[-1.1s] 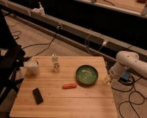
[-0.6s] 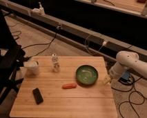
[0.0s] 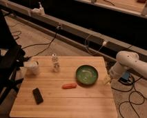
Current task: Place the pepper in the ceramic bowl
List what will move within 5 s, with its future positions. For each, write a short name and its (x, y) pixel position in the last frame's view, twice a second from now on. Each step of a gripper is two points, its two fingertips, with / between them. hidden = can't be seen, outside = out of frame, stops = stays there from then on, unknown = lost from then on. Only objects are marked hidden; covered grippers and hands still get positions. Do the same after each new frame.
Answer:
robot's right gripper: (114, 83)/(104, 86) (114, 83)/(104, 86) (114, 83)/(104, 86) (107, 76)/(98, 82) (89, 77)/(84, 88) (86, 78)/(82, 90) (77, 77)/(74, 89) (69, 80)/(65, 92) (68, 80)/(65, 92) (69, 79)/(65, 91) (70, 84)/(66, 94)

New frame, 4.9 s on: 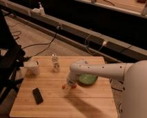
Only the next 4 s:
red pepper: (69, 86) (69, 87) (71, 86) (75, 81) (79, 76) (81, 75) (85, 73) (89, 72) (90, 72)
robot's right gripper: (70, 83)/(66, 94) (70, 87)/(68, 92) (69, 88)/(69, 89) (67, 81)/(67, 82) (78, 76)/(78, 77) (81, 76)/(80, 76) (86, 74)/(85, 75) (92, 73)/(86, 75) (94, 72)/(86, 75)

